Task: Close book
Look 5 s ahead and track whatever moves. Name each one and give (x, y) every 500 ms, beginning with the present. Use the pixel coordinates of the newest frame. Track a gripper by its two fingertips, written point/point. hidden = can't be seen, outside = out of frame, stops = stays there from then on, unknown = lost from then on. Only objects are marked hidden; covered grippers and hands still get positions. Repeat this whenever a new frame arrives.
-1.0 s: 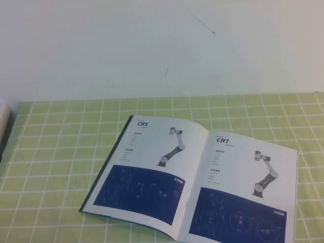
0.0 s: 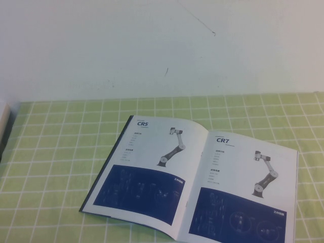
left gripper: outside outside outside outside (84, 141)/(86, 143) (90, 157)/(92, 159) (102, 166)/(104, 167) (129, 168)/(132, 170) (110, 153)/(113, 154) (98, 159)/(100, 161) (110, 164)/(112, 165)
right gripper: outside outside outside outside (279, 198)/(278, 201) (274, 218)/(273, 221) (271, 216)/(270, 219) stops

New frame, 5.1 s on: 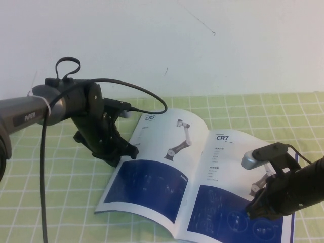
robot brochure book: (201, 179) (235, 184) (244, 188) (246, 190) stops
left gripper: (113, 165)/(116, 166) (189, 148)/(189, 153) (178, 121)/(176, 128) (127, 96)/(127, 118) (72, 112)/(78, 159) (55, 167)/(65, 220) (53, 186)/(61, 239) outside outside outside outside

